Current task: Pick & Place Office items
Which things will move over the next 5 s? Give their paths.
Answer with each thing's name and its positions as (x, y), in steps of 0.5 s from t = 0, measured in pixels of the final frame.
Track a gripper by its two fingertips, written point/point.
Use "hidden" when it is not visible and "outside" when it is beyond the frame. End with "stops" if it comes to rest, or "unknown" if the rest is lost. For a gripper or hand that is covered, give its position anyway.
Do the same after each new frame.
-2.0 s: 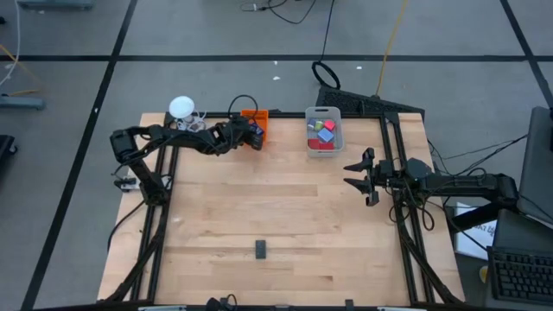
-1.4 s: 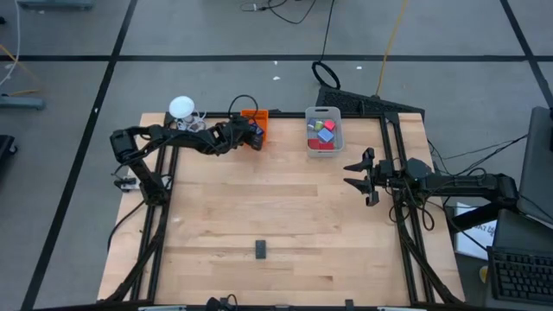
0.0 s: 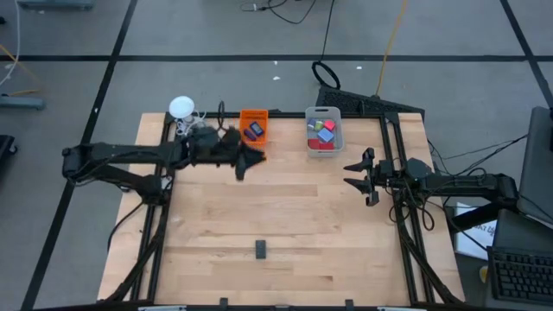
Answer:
robot's left gripper: (265, 152)/(267, 157) (259, 218)/(257, 226) (269, 262)/(266, 272) (268, 255)/(268, 263) (267, 244)/(269, 262) (250, 231)/(252, 246) (227, 219)/(234, 232) (224, 226)/(235, 234) (242, 226)/(250, 235) (225, 222)/(237, 227) (222, 225)/(234, 229)

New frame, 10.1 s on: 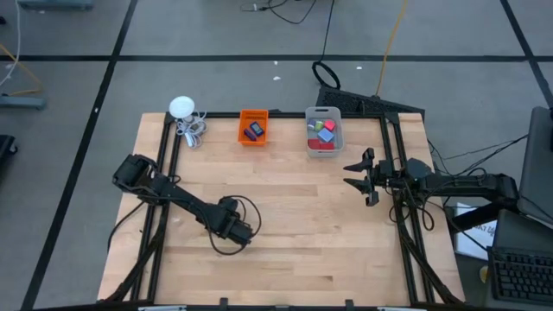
robot's left gripper: (216, 221)/(227, 225) (220, 222)/(229, 225) (221, 222)/(229, 225) (221, 222)/(229, 225) (222, 222)/(229, 225) (237, 205)/(244, 210) (250, 174)/(257, 178) (260, 130)/(267, 134) (256, 122)/(263, 124) (256, 129)/(264, 130) (255, 127)/(264, 128)

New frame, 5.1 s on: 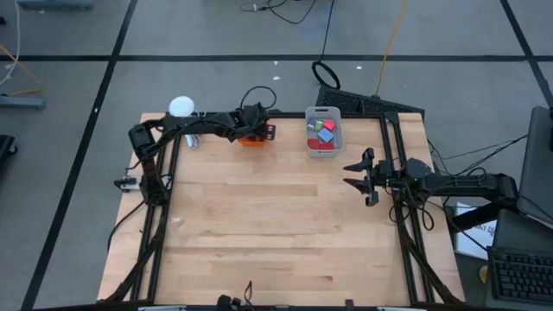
robot's left gripper: (254, 126)/(265, 128) (252, 125)/(265, 132) (237, 148)/(247, 162) (245, 185)/(251, 201) (251, 194)/(252, 211) (232, 186)/(228, 205) (214, 165)/(215, 185) (204, 158)/(204, 179) (204, 163)/(203, 183) (205, 168)/(201, 188) (203, 170)/(197, 191)

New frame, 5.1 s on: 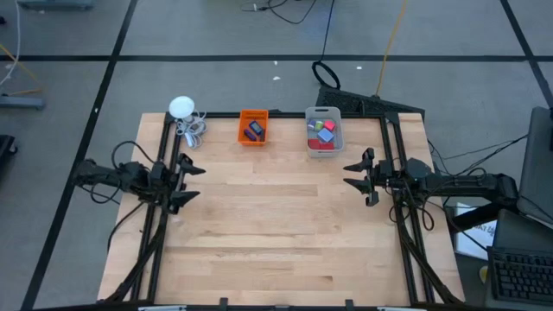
robot's left gripper: (204, 171)/(199, 192) (212, 180)/(207, 199) (216, 185)/(212, 204) stops

